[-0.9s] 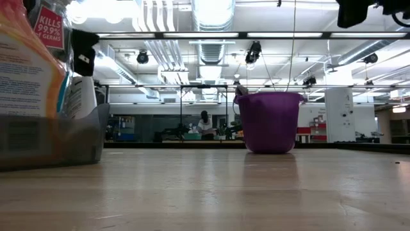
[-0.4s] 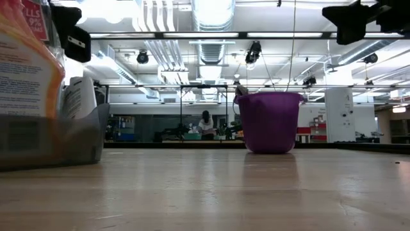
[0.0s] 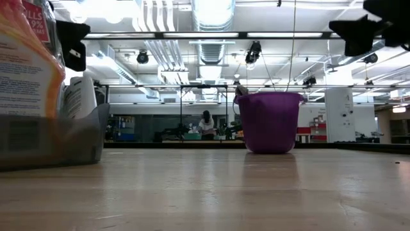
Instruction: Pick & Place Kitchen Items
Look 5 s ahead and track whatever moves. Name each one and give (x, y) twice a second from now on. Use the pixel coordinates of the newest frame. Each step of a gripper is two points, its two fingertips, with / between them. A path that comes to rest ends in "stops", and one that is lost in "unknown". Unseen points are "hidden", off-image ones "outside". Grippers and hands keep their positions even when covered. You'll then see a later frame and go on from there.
robot's left gripper: (87, 25)/(87, 25) (90, 37)/(90, 37) (94, 43)/(94, 43) (102, 49)/(102, 49) stops
robot's right gripper: (361, 3)/(330, 24) (365, 17)/(335, 34) (361, 34)/(334, 46) (384, 20)/(344, 40) (384, 29)/(343, 47) (383, 35)/(343, 51) stops

